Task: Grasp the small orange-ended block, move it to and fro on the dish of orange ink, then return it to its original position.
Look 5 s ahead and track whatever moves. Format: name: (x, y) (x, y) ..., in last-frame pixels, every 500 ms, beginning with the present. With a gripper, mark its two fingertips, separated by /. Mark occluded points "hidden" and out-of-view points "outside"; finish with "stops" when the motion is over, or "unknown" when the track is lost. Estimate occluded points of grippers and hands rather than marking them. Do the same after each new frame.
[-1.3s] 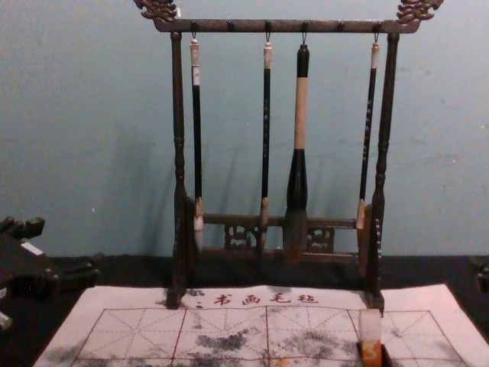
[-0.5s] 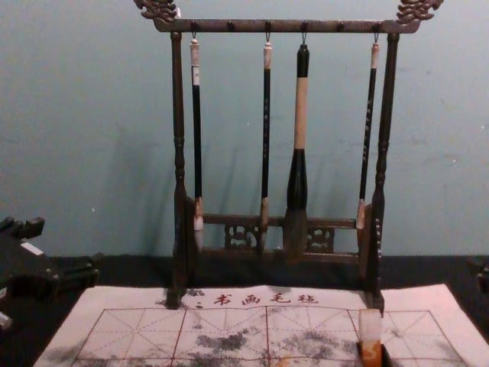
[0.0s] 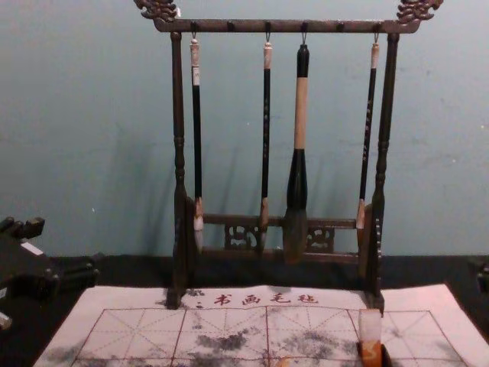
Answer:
robot's right gripper: (474, 263)/outside (474, 263)/outside (467, 263)/outside (431, 274)/(468, 248) (401, 307)/(419, 290) (383, 320)/(399, 300) (364, 318)/(381, 297) (350, 322)/(369, 300) (348, 325)/(367, 301) (348, 323)/(366, 303) (353, 317)/(361, 308)

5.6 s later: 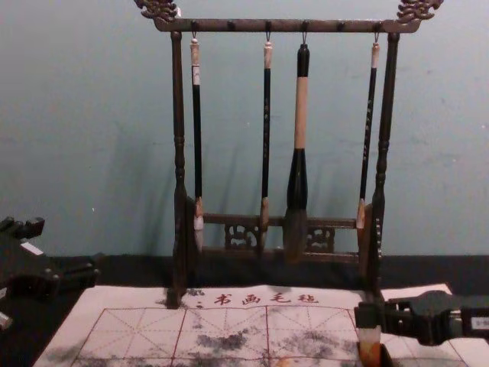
small orange-ended block: (370, 342) (369, 332) (378, 280) (353, 270) (304, 287) (279, 327) (269, 346) (266, 358) (269, 358) (278, 360) (276, 363)
robot's right gripper: (359, 314)/(362, 311) (358, 302)/(361, 298) (370, 257)/(375, 253) (357, 196)/(363, 192) (296, 236)/(303, 231) (267, 293)/(273, 287) (258, 308)/(265, 302) (255, 321)/(262, 315) (258, 321)/(264, 316) (268, 319)/(275, 313) (272, 330)/(279, 324)

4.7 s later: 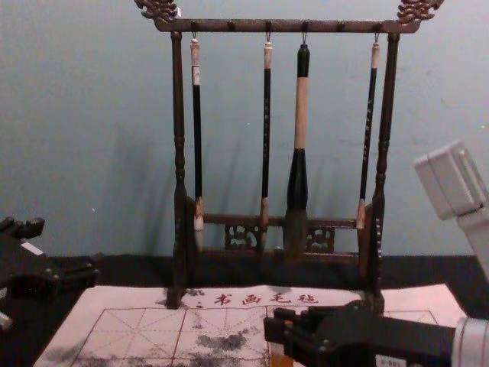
small orange-ended block: (281, 361) (272, 364) (262, 365) (253, 361) (263, 355) (271, 358) (273, 365) (266, 364) (257, 360) (263, 359) (281, 359)
robot's right gripper: (271, 323)/(278, 318) (270, 335)/(277, 329) (251, 339)/(258, 332) (238, 325)/(245, 319) (251, 318)/(258, 312) (271, 319)/(278, 314) (269, 328)/(276, 322) (244, 337)/(251, 331) (237, 323)/(244, 317) (254, 314)/(262, 309) (273, 319)/(280, 314)

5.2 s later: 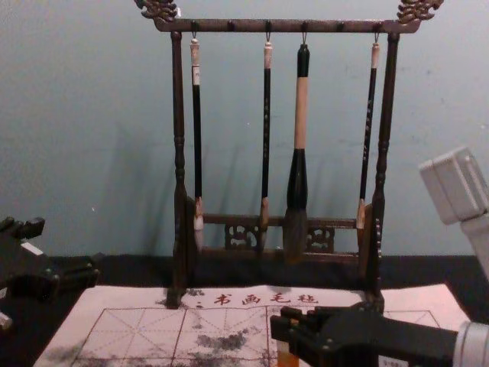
small orange-ended block: (288, 359) (276, 365) (254, 365) (262, 356) (270, 348) (319, 311) (368, 295) (388, 315) (387, 321) (385, 327) (382, 331)
robot's right gripper: (277, 322)/(284, 317) (267, 331)/(274, 325) (244, 328)/(251, 322) (256, 321)/(263, 315) (259, 318)/(266, 312) (306, 249)/(314, 245) (366, 252)/(374, 248) (385, 272)/(394, 268) (381, 284)/(390, 280) (378, 284)/(387, 280) (375, 287)/(384, 284)

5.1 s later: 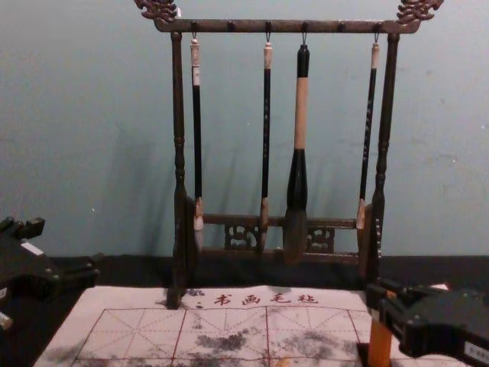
small orange-ended block: (381, 332) (388, 338) (384, 338) (382, 340) (381, 343) stops
robot's right gripper: (375, 290)/(384, 286) (383, 295)/(392, 292) (381, 296)/(390, 293) (376, 305)/(385, 302) (375, 305)/(385, 302) (359, 307)/(395, 296) (347, 312)/(408, 293) (394, 250)/(458, 233) (424, 325)/(487, 304) stops

